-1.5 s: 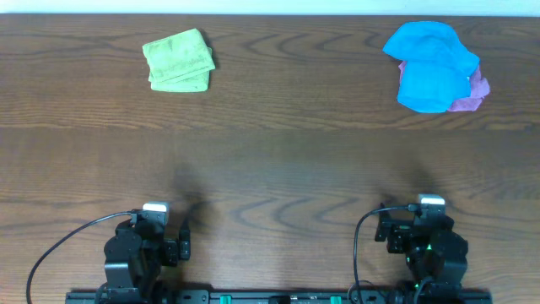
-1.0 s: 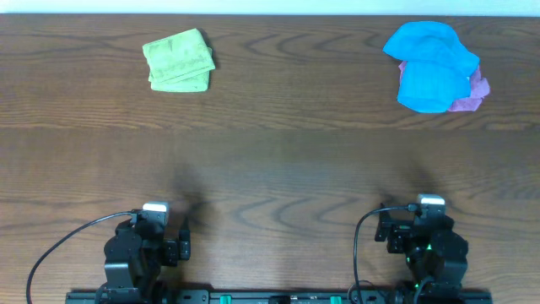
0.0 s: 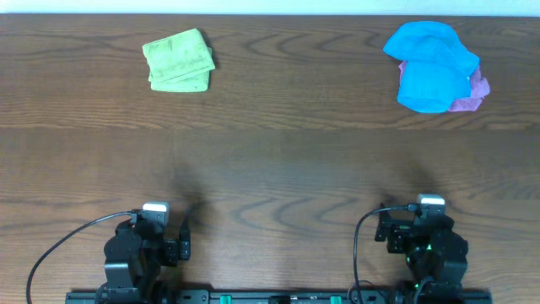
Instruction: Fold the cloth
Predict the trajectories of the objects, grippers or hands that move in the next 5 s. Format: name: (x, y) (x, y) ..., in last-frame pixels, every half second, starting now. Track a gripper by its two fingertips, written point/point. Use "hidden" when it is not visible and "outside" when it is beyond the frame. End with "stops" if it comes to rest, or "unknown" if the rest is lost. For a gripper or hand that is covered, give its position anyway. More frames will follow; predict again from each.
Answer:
blue cloth: (431, 66) (431, 66) (431, 66) (431, 66) (431, 66) (431, 66) (431, 66) (430, 66) (426, 83) (353, 134) (289, 189)
robot's right gripper: (382, 205)/(426, 207) (383, 205)/(426, 207) (400, 187)/(444, 197) (441, 98)/(491, 115) (452, 53)/(497, 69) (435, 56)/(475, 66) (436, 70)/(458, 76) (448, 73)/(448, 73) (412, 72)/(412, 72) (343, 115)/(343, 115) (279, 189)/(279, 189)

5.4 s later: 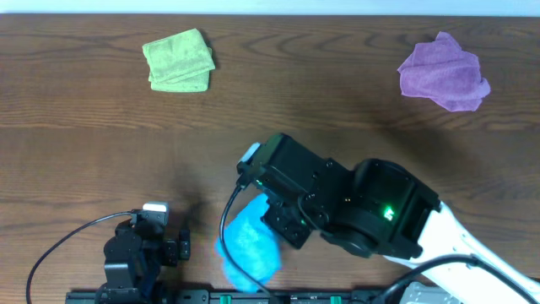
blue cloth: (255, 237) (294, 166) (304, 154) (306, 157) (308, 159) (309, 160) (309, 160) (309, 160) (308, 161) (304, 160) (307, 173)
robot's left gripper: (145, 215)/(186, 220) (145, 215)/(186, 220) (145, 215)/(186, 220) (145, 214)/(186, 220) (145, 214)/(186, 220) (145, 208)/(187, 214) (146, 207)/(187, 213) (146, 208)/(187, 214) (146, 208)/(188, 214) (158, 208)/(198, 217) (160, 208)/(199, 215)
robot's right gripper: (275, 204)/(275, 204) (314, 143)/(314, 143) (303, 186)/(303, 186) (288, 188)/(288, 188) (370, 112)/(408, 107) (307, 165)/(328, 154) (274, 192)/(289, 176) (272, 205)/(285, 190) (284, 193)/(284, 193) (300, 160)/(300, 160) (337, 178)/(337, 178)

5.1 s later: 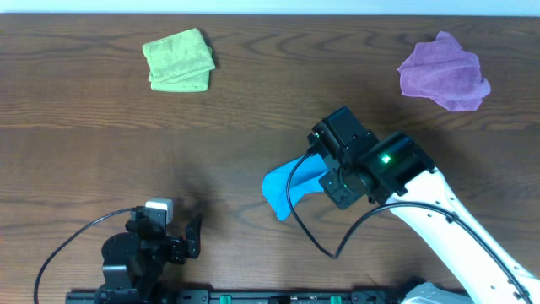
blue cloth: (308, 176) (331, 183) (362, 204) (361, 205) (361, 205) (361, 205) (361, 205) (361, 205) (360, 205) (358, 205) (325, 176)
robot's right gripper: (341, 181)/(341, 181) (385, 210)/(385, 210) (407, 199)/(439, 215) (364, 169)/(387, 175) (360, 174)/(382, 178) (369, 169)/(391, 172) (362, 172)/(376, 173) (362, 172)/(371, 173) (366, 172)/(366, 172) (323, 153)/(323, 153) (283, 122)/(283, 122)

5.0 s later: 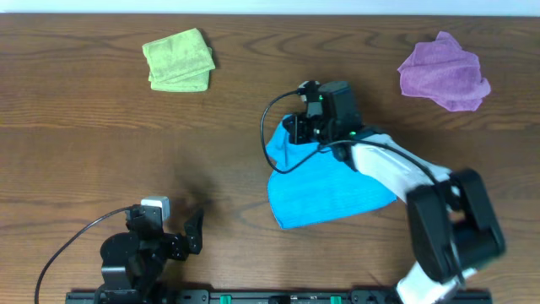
blue cloth: (325, 176) (305, 158) (305, 158) (305, 158) (305, 158) (305, 158) (305, 158) (305, 158) (305, 157) (304, 156) (301, 155)
robot's left gripper: (164, 206)/(202, 211) (164, 206)/(202, 211) (164, 198)/(201, 200) (185, 175)/(217, 173) (216, 181)/(236, 171) (241, 199)/(259, 183) (261, 202)/(279, 184) (274, 211)/(292, 190) (282, 204)/(283, 203) (271, 194)/(272, 194) (264, 190)/(265, 189)
robot's right gripper: (283, 122)/(283, 122) (243, 97)/(259, 96) (288, 103)/(309, 103) (349, 133)/(371, 134) (371, 178)/(390, 185) (369, 174)/(389, 182) (368, 172)/(387, 181) (367, 172)/(387, 182) (367, 172)/(390, 183) (364, 187)/(388, 198) (361, 196)/(380, 206)

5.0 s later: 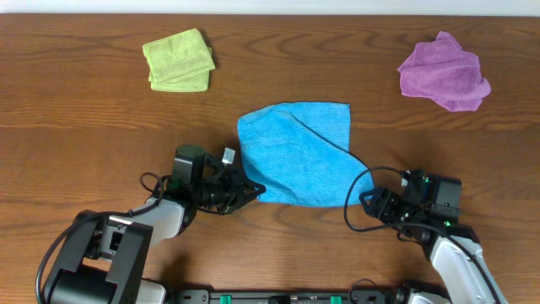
blue cloth: (301, 155) (300, 156) (299, 157) (297, 160) (296, 179) (295, 174) (295, 159) (295, 150) (292, 143) stops
robot's left gripper: (264, 190)/(265, 189) (265, 190)/(265, 189) (264, 190)/(265, 190) (249, 184)/(249, 183) (245, 224)/(245, 223) (240, 223)/(241, 223) (236, 168)/(236, 168) (236, 135)/(237, 134) (234, 125)/(235, 125) (231, 132)/(235, 130) (224, 130)/(232, 126)
robot's right gripper: (361, 196)/(380, 206) (360, 183)/(373, 193) (360, 193)/(360, 193) (353, 201)/(353, 201) (352, 218)/(352, 218) (355, 203)/(355, 203) (358, 177)/(358, 177) (357, 139)/(357, 139) (347, 123)/(347, 123) (345, 127)/(351, 129) (346, 129)/(361, 134)

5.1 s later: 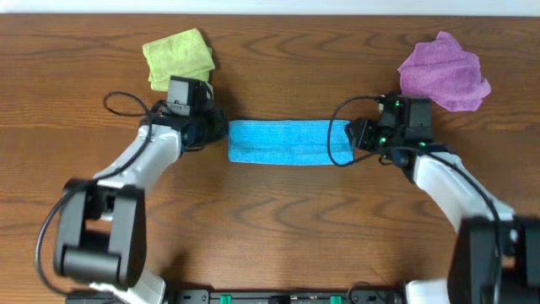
blue cloth: (290, 142) (290, 142) (290, 142) (290, 142) (290, 142) (290, 141) (287, 137) (271, 140) (261, 142) (255, 144) (247, 144)
robot's left gripper: (225, 124)/(226, 124) (237, 121)/(237, 121) (236, 131)/(237, 131) (239, 136)/(240, 135) (239, 136)/(239, 136) (238, 140)/(239, 140) (238, 141)/(238, 141) (238, 141)/(238, 141) (235, 142)/(236, 141) (218, 136)/(218, 135) (202, 136)/(202, 136)
robot's right gripper: (348, 126)/(365, 131) (350, 137)/(370, 147) (345, 162)/(361, 176) (343, 157)/(359, 172) (335, 140)/(348, 154) (338, 143)/(338, 143) (331, 124)/(331, 124) (286, 120)/(286, 120) (261, 129)/(261, 129) (256, 136)/(256, 136) (242, 138)/(242, 138)

